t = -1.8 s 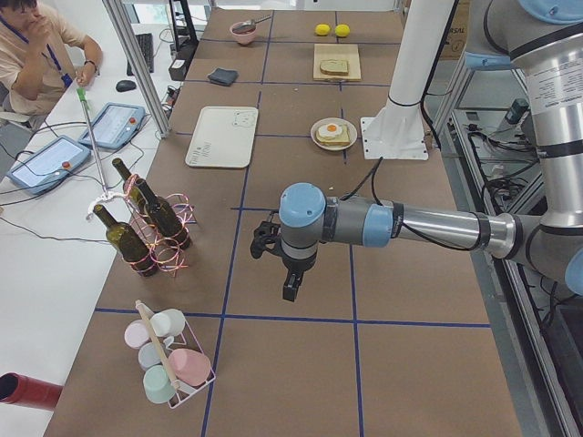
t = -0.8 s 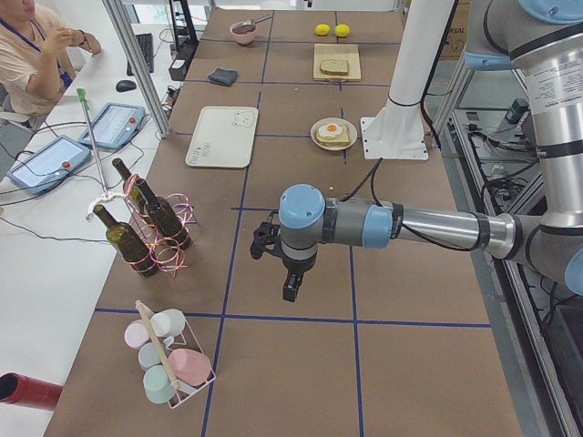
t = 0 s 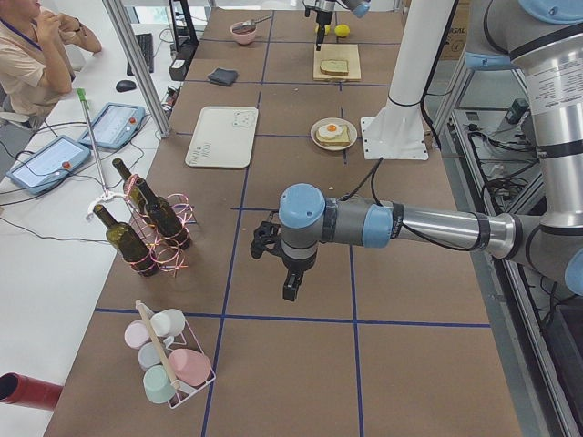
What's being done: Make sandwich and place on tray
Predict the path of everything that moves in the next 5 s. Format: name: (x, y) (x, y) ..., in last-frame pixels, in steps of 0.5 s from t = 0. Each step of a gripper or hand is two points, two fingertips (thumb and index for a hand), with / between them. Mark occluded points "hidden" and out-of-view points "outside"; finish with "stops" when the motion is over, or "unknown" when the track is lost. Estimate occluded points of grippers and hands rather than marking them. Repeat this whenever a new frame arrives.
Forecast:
plain bread slice: (334, 66) (334, 66) (334, 66) (334, 67) (334, 67) (335, 77) (337, 94) (339, 110) (339, 118) (338, 125) (338, 129)
human hand on the left: (53, 18)/(61, 15) (44, 15)/(50, 10) (35, 12)/(39, 4) (42, 15)/(47, 9) (52, 20)/(60, 18) (56, 22)/(65, 21) stops
robot's right gripper: (316, 53)/(316, 48) (323, 64)/(323, 60) (327, 65)/(326, 62) (329, 65)/(328, 63) (328, 65)/(328, 64) (332, 63)/(331, 63) (332, 72)/(332, 72) (334, 99)/(333, 99) (335, 117)/(335, 117) (335, 120)/(333, 120) (326, 109)/(323, 107)

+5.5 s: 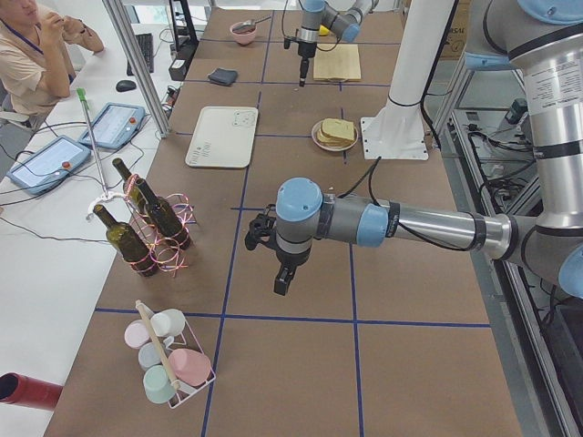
plain bread slice: (338, 129) (338, 129) (338, 129) (338, 129) (338, 129) (338, 129) (338, 129) (337, 129) (324, 124) (283, 112) (252, 109)
round white plate: (333, 134) (333, 134) (333, 134) (333, 134) (333, 134) (333, 134) (333, 134) (333, 133) (320, 129) (280, 117) (251, 114)
bread slice with fried egg: (332, 135) (332, 135) (332, 135) (332, 135) (332, 135) (332, 135) (332, 135) (332, 134) (320, 130) (280, 118) (250, 115)
human hand on the left: (54, 20)/(63, 18) (56, 20)/(65, 18) (57, 19)/(67, 18) (59, 19)/(69, 18) (28, 28)/(28, 25) (8, 32)/(1, 27) (11, 27)/(4, 21) (7, 40)/(2, 34) (12, 45)/(11, 39) (39, 30)/(45, 27) (55, 21)/(65, 20)
human hand on the right: (66, 22)/(58, 19) (67, 22)/(60, 19) (68, 22)/(61, 19) (69, 23)/(63, 18) (65, 21)/(59, 18) (60, 18)/(54, 16) (52, 14)/(45, 10) (42, 12)/(35, 8) (41, 12)/(33, 8) (57, 18)/(50, 15) (66, 22)/(59, 19)
robot's left gripper: (277, 286)/(292, 258) (233, 249)/(257, 230) (240, 206)/(262, 187) (288, 172)/(299, 152) (325, 154)/(328, 134) (333, 155)/(333, 141) (333, 156)/(333, 148) (333, 152)/(333, 151) (328, 139)/(328, 138) (288, 127)/(288, 126) (239, 130)/(239, 129)
robot's right gripper: (296, 83)/(296, 76) (288, 49)/(285, 41) (301, 20)/(297, 12) (313, 12)/(310, 4) (315, 11)/(312, 3) (315, 10)/(312, 1) stops

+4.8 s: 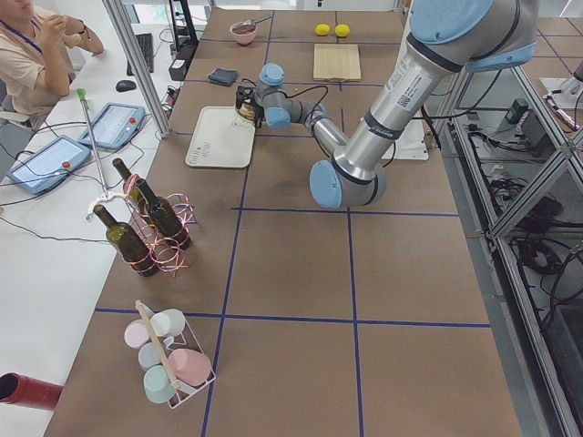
plain bread slice: (259, 105) (243, 114) (228, 124) stops
round white plate: (257, 110) (242, 120) (228, 129) stops
bread slice with fried egg: (256, 111) (242, 121) (228, 130) stops
robot's left gripper: (257, 126)/(257, 125) (224, 138)/(224, 137) (220, 142)/(221, 139) (221, 152)/(229, 136) (234, 174)/(248, 157) (242, 238)/(260, 218) (266, 292)/(281, 266) (292, 323)/(305, 292) (288, 322)/(302, 291) stops

